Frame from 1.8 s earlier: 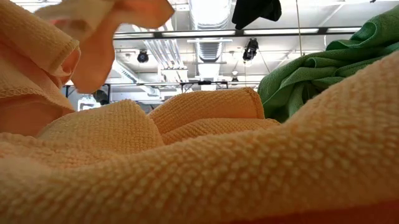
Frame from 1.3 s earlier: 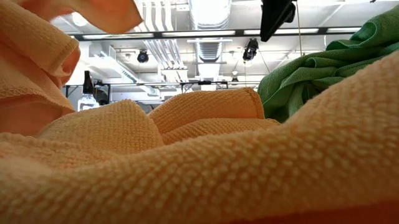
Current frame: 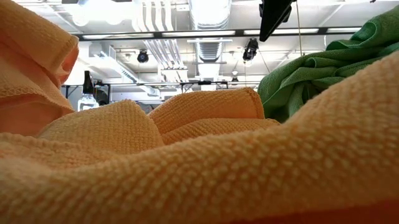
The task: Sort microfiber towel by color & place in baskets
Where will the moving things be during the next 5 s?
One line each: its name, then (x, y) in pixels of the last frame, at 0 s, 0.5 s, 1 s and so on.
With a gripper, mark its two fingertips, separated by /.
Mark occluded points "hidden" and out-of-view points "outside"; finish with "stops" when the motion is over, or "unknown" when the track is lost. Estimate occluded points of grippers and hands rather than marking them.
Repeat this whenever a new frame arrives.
robot's left gripper: outside outside outside outside outside (140, 17)/(148, 8) (160, 14)/(165, 7) (168, 6)/outside (169, 4)/outside outside outside
robot's right gripper: (263, 34)/(263, 37) (263, 34)/(263, 37) (262, 34)/(262, 37) (261, 33)/(261, 36) (255, 30)/(255, 34) (253, 33)/(254, 36) (254, 33)/(255, 36) (263, 38)/(263, 40) stops

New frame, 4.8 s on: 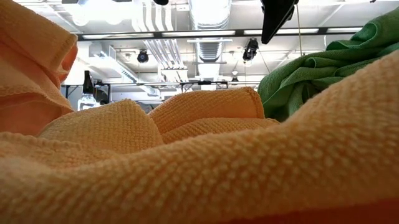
orange microfiber towel: (215, 161) (215, 161) (215, 161) (215, 162) (216, 165) (216, 167) (216, 166) (211, 146) (256, 84) (153, 84) (94, 72)
robot's left gripper: outside (177, 9)/outside (198, 44)/(220, 2) (184, 98)/(197, 80) (197, 105)/(210, 98) (181, 125)/(190, 123) (188, 119)/(193, 117) (198, 76)/(199, 76) (190, 4)/(190, 4) outside outside

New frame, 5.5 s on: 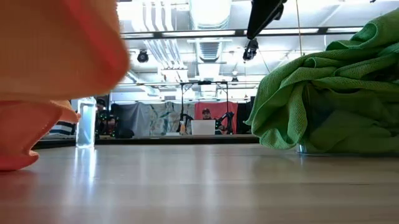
orange microfiber towel: (55, 45) (38, 37) (30, 37) stops
robot's right gripper: (250, 33)/(251, 36) (250, 33)/(251, 36) (247, 32)/(250, 35) (247, 32)/(249, 35) (247, 32)/(250, 35) (247, 32)/(250, 35) (247, 32)/(249, 36) (247, 32)/(250, 35) (248, 13)/(249, 17) outside outside

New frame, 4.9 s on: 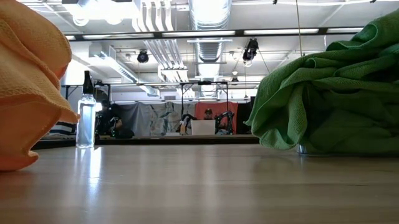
robot's left gripper: outside outside outside outside outside outside outside (84, 26)/(85, 18) (75, 40)/(82, 36) (78, 57)/(86, 52) (81, 50)/(87, 44)

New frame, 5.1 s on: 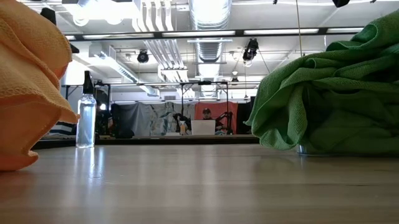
robot's left gripper: (78, 53)/(85, 47) (77, 57)/(84, 49) (77, 63)/(83, 56) stops

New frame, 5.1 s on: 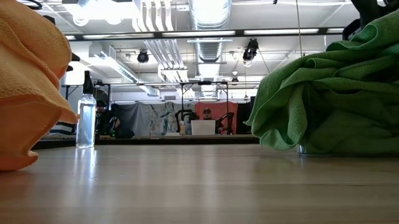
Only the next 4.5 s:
robot's left gripper: (78, 63)/(84, 55) (79, 63)/(85, 56) (82, 67)/(88, 60) (87, 69)/(92, 60) (90, 60)/(87, 44) (55, 78)/(42, 54) (62, 67)/(46, 41) outside outside outside
robot's right gripper: outside outside/(340, 9) (330, 44)/(327, 51) stops

